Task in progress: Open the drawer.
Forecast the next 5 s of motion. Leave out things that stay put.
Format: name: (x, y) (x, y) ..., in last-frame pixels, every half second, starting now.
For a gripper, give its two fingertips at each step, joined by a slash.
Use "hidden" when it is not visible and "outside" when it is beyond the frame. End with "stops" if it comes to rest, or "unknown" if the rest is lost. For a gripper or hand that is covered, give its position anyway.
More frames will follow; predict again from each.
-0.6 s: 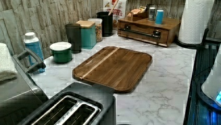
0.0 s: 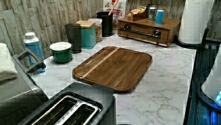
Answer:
black robot gripper: outside outside outside (115, 10)/(128, 9) (123, 16)/(133, 13) (127, 26)/(136, 20) (128, 30)/(136, 23) (129, 32)/(137, 26) (129, 35)/(138, 29) (131, 39)/(140, 33) (132, 41)/(141, 34)

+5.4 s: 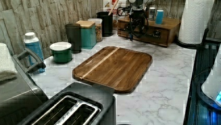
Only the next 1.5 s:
wooden drawer with black handle: (147, 31) (146, 32) (141, 35) (135, 38)
black robot gripper: (131, 41)/(141, 34) (130, 41)/(139, 34) (122, 44)/(133, 38) (114, 47)/(126, 41)

